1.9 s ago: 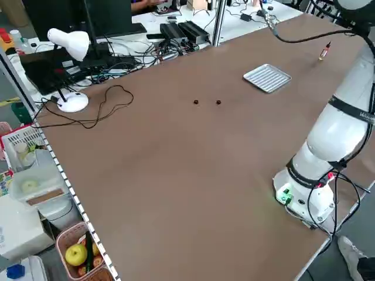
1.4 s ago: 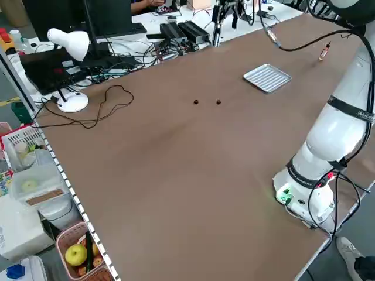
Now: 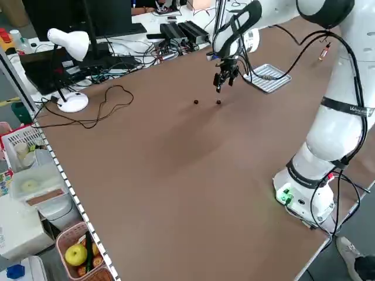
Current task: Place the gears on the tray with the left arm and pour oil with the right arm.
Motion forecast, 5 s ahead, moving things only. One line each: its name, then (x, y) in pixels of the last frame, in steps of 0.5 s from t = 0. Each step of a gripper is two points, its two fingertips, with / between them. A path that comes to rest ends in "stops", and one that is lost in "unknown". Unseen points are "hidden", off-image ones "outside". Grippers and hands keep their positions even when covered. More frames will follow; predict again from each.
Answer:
small dark gear: (219, 102) (219, 102) (219, 102) (219, 102) (219, 102) (219, 102) (219, 102) (221, 97) (226, 85) (246, 76) (259, 75)
left gripper: (219, 93)/(231, 85) (218, 97)/(229, 90) (217, 101)/(228, 95) (216, 105)/(226, 98) (216, 105)/(225, 99) (215, 105)/(224, 100) (216, 104)/(222, 101) (220, 99)/(223, 96) (225, 86)/(228, 84) (245, 78)/(248, 76) (258, 77)/(260, 74)

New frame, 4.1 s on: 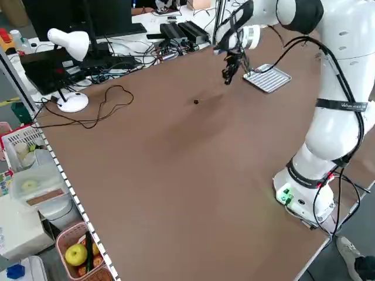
small dark gear: (227, 83) (251, 75) (260, 76) (266, 78) (269, 80) stops
left gripper: (226, 84)/(229, 82) (250, 76)/(253, 74) (259, 77)/(262, 75) (265, 80)/(267, 77) (265, 79)/(267, 76) (256, 73)/(261, 69) (246, 68)/(254, 62) (231, 68)/(241, 62) (207, 78)/(220, 73) (188, 88)/(203, 84) (187, 99)/(202, 95)

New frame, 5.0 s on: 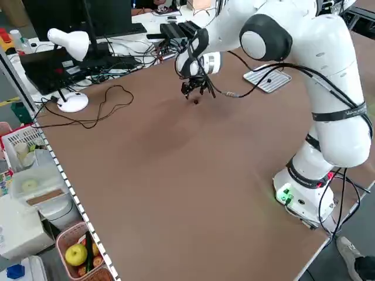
small dark gear: (196, 102) (196, 102) (196, 102) (196, 102) (196, 102) (196, 102) (200, 98) (220, 80) (239, 70) (258, 72) (266, 76)
left gripper: (187, 99)/(202, 95) (188, 101)/(203, 96) (189, 102)/(204, 98) (190, 102)/(203, 99) (190, 103)/(202, 100) (192, 103)/(200, 101) (198, 99)/(202, 98) (218, 81)/(222, 80) (238, 71)/(242, 71) (256, 73)/(260, 73) (264, 77)/(268, 76)

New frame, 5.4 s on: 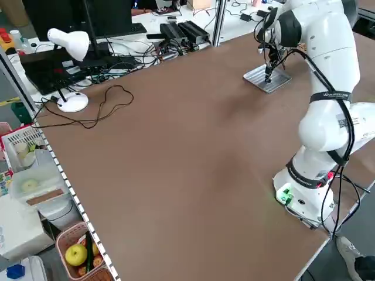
small oil bottle with red cap: (304, 47) (301, 47) (299, 47) (296, 47) (292, 53) (291, 57) (289, 61) (288, 64) stops
left gripper: (265, 81)/(269, 80) (252, 71)/(259, 68) (239, 60)/(249, 57) (225, 51)/(237, 46) (207, 43)/(220, 37) (203, 35)/(217, 30) (199, 26)/(214, 22) (196, 20)/(213, 16) (202, 19)/(219, 16) (207, 18)/(226, 15) (205, 17)/(224, 14)
right gripper: (301, 46)/(305, 50) (298, 45)/(302, 49) (296, 45)/(300, 49) (293, 46)/(297, 50) (289, 51)/(293, 55) (287, 55)/(292, 60) (286, 59)/(290, 64) (284, 62)/(289, 67) stops

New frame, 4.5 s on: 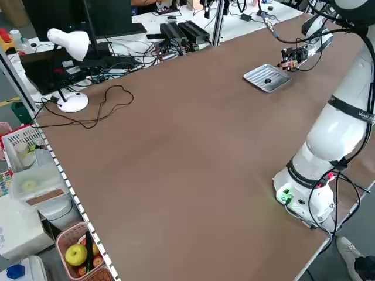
small oil bottle with red cap: (287, 65) (287, 64) (288, 64) (298, 55) (308, 45) (316, 42) (322, 41) (323, 42) (321, 44) stops
left gripper: (207, 18)/(226, 15) (205, 17)/(224, 14) (202, 16)/(221, 12) (202, 16)/(221, 12) (202, 15)/(221, 12) (202, 13)/(221, 10) (202, 11)/(221, 7) stops
right gripper: (284, 63)/(288, 68) (284, 63)/(289, 68) (284, 62)/(289, 67) (294, 52)/(298, 57) (303, 43)/(308, 48) (311, 40)/(316, 44) (318, 39)/(324, 41) (320, 40)/(326, 42) (318, 42)/(324, 44) stops

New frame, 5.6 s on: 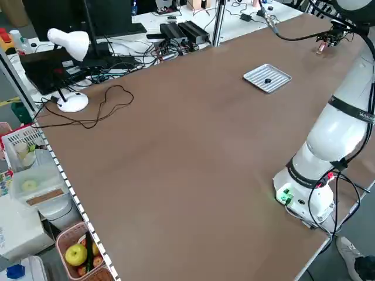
right gripper: (316, 41)/(329, 46) (318, 39)/(332, 43) (320, 28)/(333, 33) (321, 22)/(334, 26) outside outside outside outside outside outside outside

